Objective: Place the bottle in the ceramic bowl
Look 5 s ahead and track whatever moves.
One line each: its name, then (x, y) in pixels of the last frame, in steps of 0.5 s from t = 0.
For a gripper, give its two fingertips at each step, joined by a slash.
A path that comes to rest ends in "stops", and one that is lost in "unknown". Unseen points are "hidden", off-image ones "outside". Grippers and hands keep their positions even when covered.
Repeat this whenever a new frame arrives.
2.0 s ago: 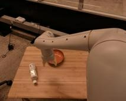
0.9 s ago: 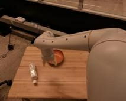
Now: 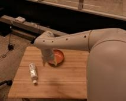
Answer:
small clear plastic bottle with white cap: (33, 73) (33, 73) (33, 73) (33, 73) (33, 73) (33, 73) (32, 73) (31, 67) (30, 66) stops
robot's right gripper: (44, 67)/(57, 65) (41, 66)/(54, 64) (30, 69)/(42, 65) (25, 75)/(36, 70) (24, 75)/(36, 70) (25, 75)/(36, 70) (28, 74)/(35, 71) (32, 67)/(33, 66) (38, 58)/(39, 58) (36, 59)/(41, 57) (26, 67)/(39, 62)

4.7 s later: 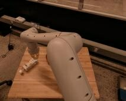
small clear plastic bottle with white cap: (29, 65) (29, 65) (29, 65) (29, 65) hidden hidden hidden (36, 65) (36, 65) (36, 65) (35, 63)
robot's right gripper: (32, 62)/(41, 59) (23, 71)/(36, 65) (18, 70)/(31, 64) (18, 69)/(31, 63) (20, 70)/(32, 63) (23, 68)/(34, 62) (31, 69)/(41, 62) (32, 67)/(43, 62) (31, 67)/(42, 63) (32, 68)/(40, 65) (35, 65)/(36, 65)

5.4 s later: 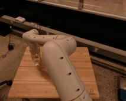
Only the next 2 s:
small clear plastic bottle with white cap: (36, 58) (44, 55) (50, 55) (54, 55) (54, 55)
robot's right gripper: (38, 60)/(38, 60) (44, 56)/(45, 56) (51, 56)/(52, 56) (52, 56)/(59, 56) (49, 56)/(61, 55)

